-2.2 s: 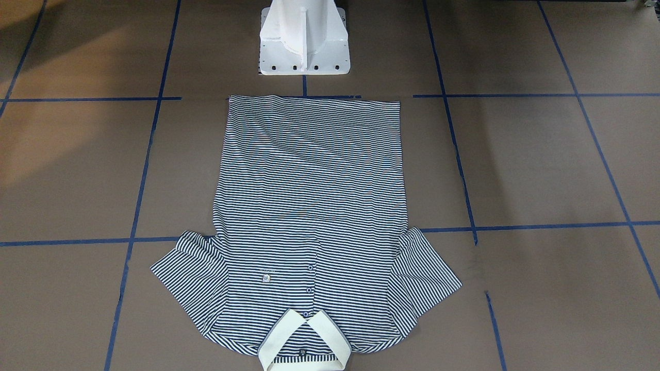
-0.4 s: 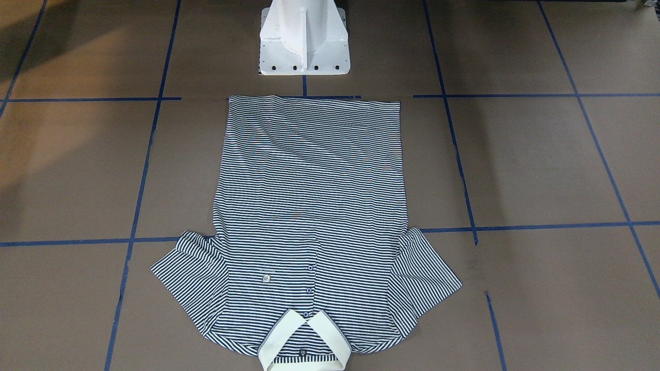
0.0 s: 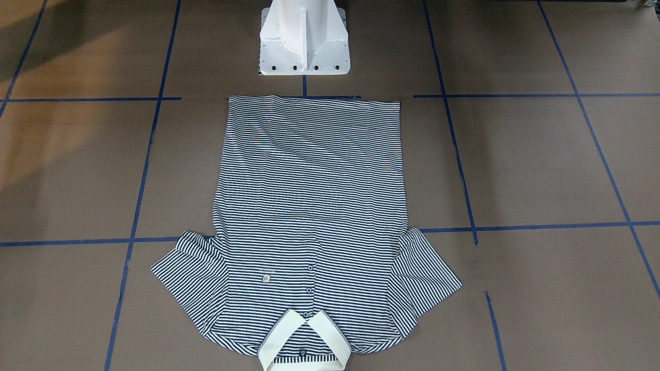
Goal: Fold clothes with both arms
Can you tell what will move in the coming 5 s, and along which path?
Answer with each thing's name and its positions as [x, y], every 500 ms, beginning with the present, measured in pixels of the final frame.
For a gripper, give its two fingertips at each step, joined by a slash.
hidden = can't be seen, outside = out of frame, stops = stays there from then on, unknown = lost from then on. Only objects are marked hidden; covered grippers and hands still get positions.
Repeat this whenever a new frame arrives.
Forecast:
robot's right gripper: outside [63, 240]/[19, 247] [150, 267]/[120, 267] [162, 271]/[138, 271] [168, 269]/[145, 268] [167, 269]/[148, 269] [162, 272]/[161, 272] [190, 277]/[190, 277] [253, 276]/[253, 276] [264, 277]/[263, 276] [278, 278]/[262, 272]

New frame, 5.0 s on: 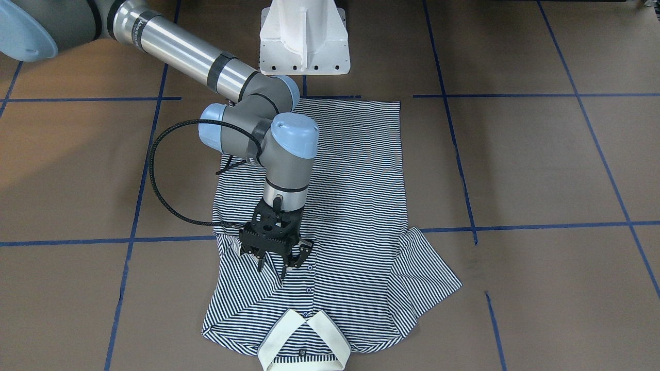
robot's left gripper: outside outside outside [621, 216]/[577, 195] [526, 259]/[493, 253] [494, 291]/[467, 291] [480, 293]/[453, 294] [470, 289]/[445, 289] [465, 286]/[442, 286] [458, 287]/[446, 286] [445, 287]/[445, 287]
robot's right gripper: [281, 277]/[262, 272] [299, 274]/[257, 266] [253, 262]/[206, 264] [122, 247]/[69, 262] [57, 234]/[5, 253] [52, 232]/outside stops

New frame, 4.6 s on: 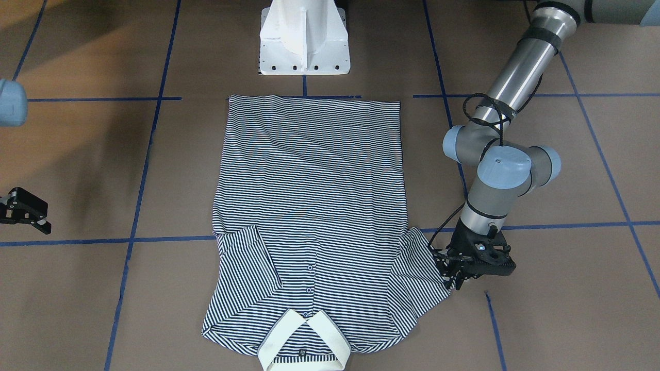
robot's left gripper: [456, 288]/[446, 287] [443, 288]/[442, 288] [392, 283]/[391, 283] [350, 273]/[349, 273] [355, 264]/[328, 264] [387, 228]/[347, 222] [398, 174]/[360, 164] [400, 127]/[367, 120] [406, 107]/[377, 104] [402, 107]/[384, 107] [400, 109]/[388, 108]
robot's right gripper: [47, 231]/outside [47, 231]/outside [47, 230]/outside [46, 230]/outside [54, 228]/[4, 245] [139, 191]/[95, 201] [249, 118]/[213, 124] [251, 90]/[220, 91] stops

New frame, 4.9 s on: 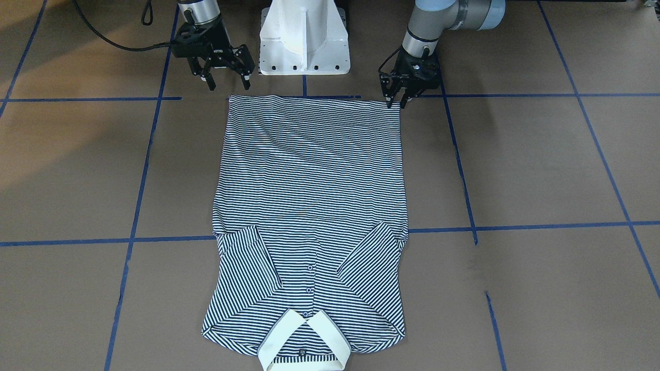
striped polo shirt with white collar: [307, 230] [307, 230] [307, 230] [307, 230] [307, 230] [307, 230] [307, 205] [307, 180] [307, 155] [310, 179] [313, 202]
robot's left gripper: [400, 108]/[387, 108] [395, 110]/[395, 110] [393, 109]/[393, 109] [391, 108]/[391, 108] [391, 108]/[391, 108] [391, 108]/[390, 108] [387, 90]/[387, 90] [385, 20]/[384, 20] [388, 32]/[388, 32] [410, 70]/[409, 70] [417, 129]/[417, 129]
robot's right gripper: [248, 90]/[216, 90] [248, 90]/[216, 90] [247, 92]/[221, 91] [241, 101]/[226, 99] [241, 102]/[226, 100] [234, 102]/[234, 101] [232, 95]/[231, 95] [211, 30]/[210, 30] [212, 26]/[211, 26] [206, 67]/[205, 67] [211, 132]/[210, 132]

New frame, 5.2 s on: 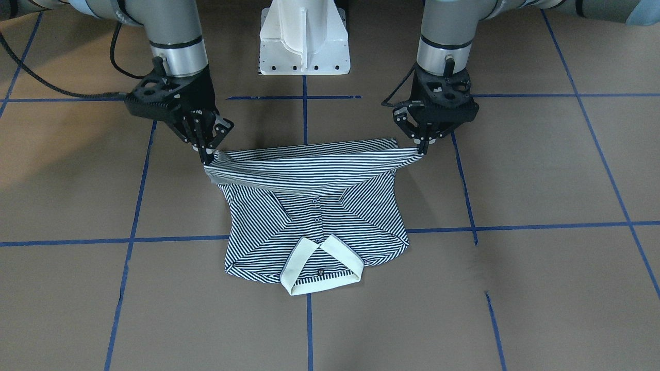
robot's left gripper: [422, 153]/[421, 153] [428, 215]/[427, 215] [425, 245]/[425, 245] [436, 241]/[417, 240] [450, 217]/[411, 211] [414, 162]/[380, 157] [395, 147]/[378, 146] [398, 148]/[381, 148] [401, 150]/[384, 150] [399, 149]/[384, 149] [393, 151]/[393, 151]
robot's right gripper: [209, 161]/[208, 161] [211, 220]/[210, 220] [219, 246]/[219, 245] [220, 253]/[203, 250] [200, 245]/[158, 245] [189, 228]/[146, 231] [188, 223]/[144, 227] stops

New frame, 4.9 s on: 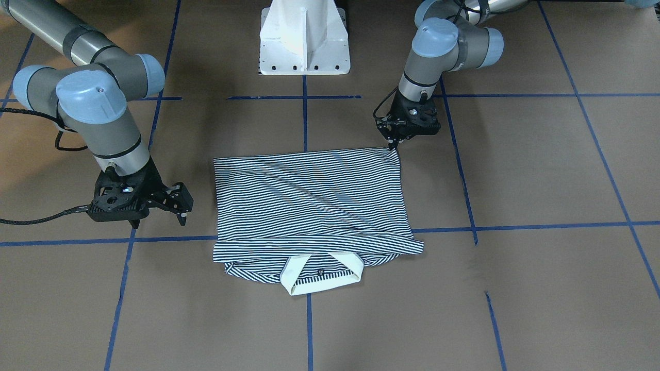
striped polo shirt with white collar: [315, 215] [335, 215] [370, 223] [409, 245] [435, 265] [435, 265] [435, 265] [435, 265] [435, 265] [435, 265] [428, 263]
robot's left gripper: [391, 149]/[391, 149] [422, 164]/[421, 164] [479, 209]/[479, 209] [521, 299]/[520, 299] [553, 325]/[546, 325] [589, 324]/[548, 316] [588, 314]/[539, 303] [588, 312]/[539, 301] [588, 312]/[539, 301] [588, 311]/[539, 300] [591, 303]/[541, 291]
robot's right gripper: [183, 223]/[140, 226] [183, 223]/[140, 226] [184, 223]/[142, 226] [186, 222]/[144, 225] [195, 220]/[153, 222] [261, 229]/[222, 226] [327, 237]/[292, 227] [351, 249]/[322, 240] [357, 258]/[333, 250] [354, 258]/[339, 253] [352, 253]/[350, 252]

